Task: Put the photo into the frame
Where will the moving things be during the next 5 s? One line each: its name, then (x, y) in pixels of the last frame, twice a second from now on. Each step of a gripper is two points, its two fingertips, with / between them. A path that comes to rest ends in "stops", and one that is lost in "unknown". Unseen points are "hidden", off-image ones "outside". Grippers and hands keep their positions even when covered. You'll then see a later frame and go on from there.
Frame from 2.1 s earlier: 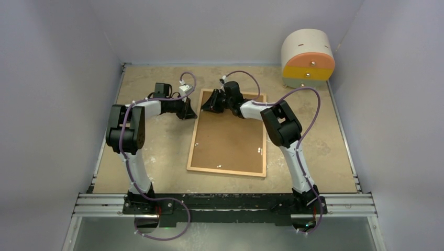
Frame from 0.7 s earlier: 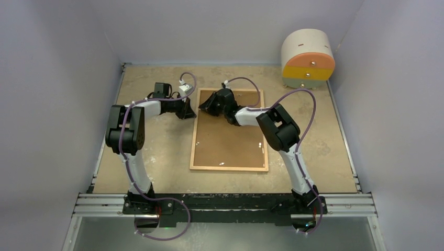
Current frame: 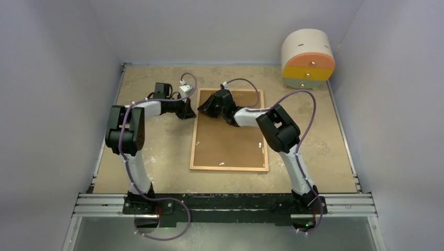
wooden picture frame: (230, 128) (230, 128) (230, 128) (232, 128) (228, 126) (216, 127) (216, 127) (220, 127) (224, 133) stops
robot's left gripper: (196, 116)/(196, 116) (196, 116)/(197, 116) (191, 123)/(191, 124) (193, 136)/(193, 137) (201, 147)/(202, 152) (195, 125)/(199, 141) (158, 104)/(165, 109) (167, 121)/(170, 125) (173, 134)/(176, 141) (178, 123)/(180, 124) (180, 123)/(181, 124)
robot's right gripper: (199, 109)/(201, 111) (197, 108)/(200, 109) (215, 95)/(224, 101) (256, 100)/(268, 109) (228, 87)/(240, 92) (211, 91)/(226, 93) (247, 122)/(263, 129) (250, 120)/(263, 129) (261, 118)/(274, 127) (224, 108)/(234, 112) (186, 125)/(191, 126)

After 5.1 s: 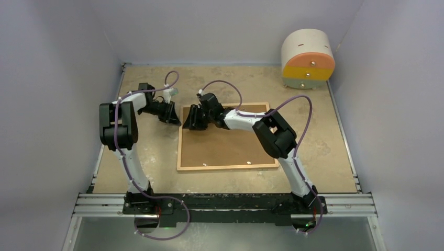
robot's right gripper: (184, 127)/(190, 128) (184, 127)/(189, 129) (183, 127)/(188, 129) (183, 126)/(186, 127) (180, 126)/(183, 127) (190, 118)/(193, 119) (189, 122)/(192, 123) (185, 126)/(188, 127) (184, 125)/(186, 126) stops

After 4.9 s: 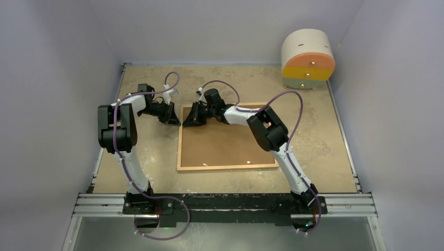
wooden picture frame: (225, 135) (225, 135) (225, 135) (224, 134) (219, 130) (215, 127) (218, 128) (221, 129) (226, 131) stops
robot's left gripper: (180, 124)/(180, 124) (179, 124)/(180, 124) (175, 129)/(176, 130) (179, 138)/(179, 139) (179, 145)/(180, 146) (188, 156)/(190, 165) (165, 115)/(169, 120) (171, 130)/(172, 131) (178, 141)/(180, 144) (185, 136)/(186, 138) (186, 137)/(186, 138)
robot's right gripper: (183, 126)/(184, 126) (182, 126)/(183, 126) (208, 102)/(217, 107) (262, 110)/(275, 119) (242, 95)/(255, 100) (206, 86)/(221, 88) (223, 86)/(239, 90) (242, 121)/(257, 127) (223, 120)/(234, 124) (192, 135)/(202, 137) (188, 135)/(196, 137)

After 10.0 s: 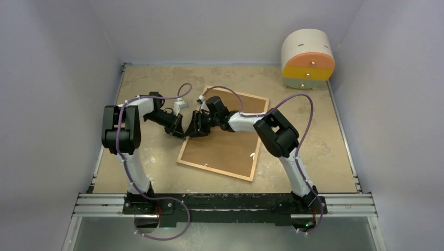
robot's left gripper: (186, 138)/(186, 138) (187, 116)/(191, 119) (194, 115)/(196, 115) (195, 115)/(196, 116) (195, 115)/(196, 116) (198, 118)/(199, 118) stops
robot's right gripper: (186, 135)/(191, 137) (208, 101)/(215, 105) (205, 102)/(210, 105) (200, 103)/(204, 105) (198, 102)/(202, 105) (202, 104)/(207, 107) (205, 107)/(210, 110) (201, 107)/(205, 110) (202, 112)/(206, 115) (203, 109)/(207, 112) (203, 107)/(207, 109)

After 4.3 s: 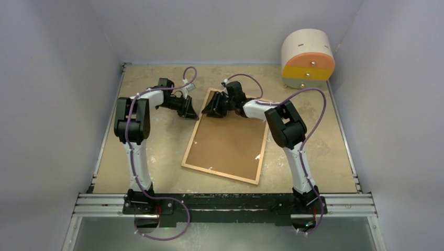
wooden picture frame: (230, 134) (230, 134) (230, 134) (230, 134) (230, 134) (231, 133) (223, 131) (222, 132) (224, 134) (236, 143) (237, 144)
robot's left gripper: (198, 118)/(199, 119) (198, 118)/(199, 119) (198, 119)/(199, 119) (197, 119)/(198, 120) (191, 131)/(192, 132) (193, 140)/(194, 141) (196, 162)/(198, 167) (178, 120)/(182, 128) (174, 117)/(177, 118) (187, 136)/(188, 136) (188, 138)/(189, 138)
robot's right gripper: (203, 112)/(207, 115) (203, 107)/(207, 109) (203, 107)/(206, 109) (202, 107)/(209, 111) (255, 97)/(267, 108) (249, 99)/(262, 108) (201, 91)/(215, 95) (224, 87)/(239, 92) (234, 116)/(248, 121) (222, 114)/(235, 119) (198, 122)/(207, 125)

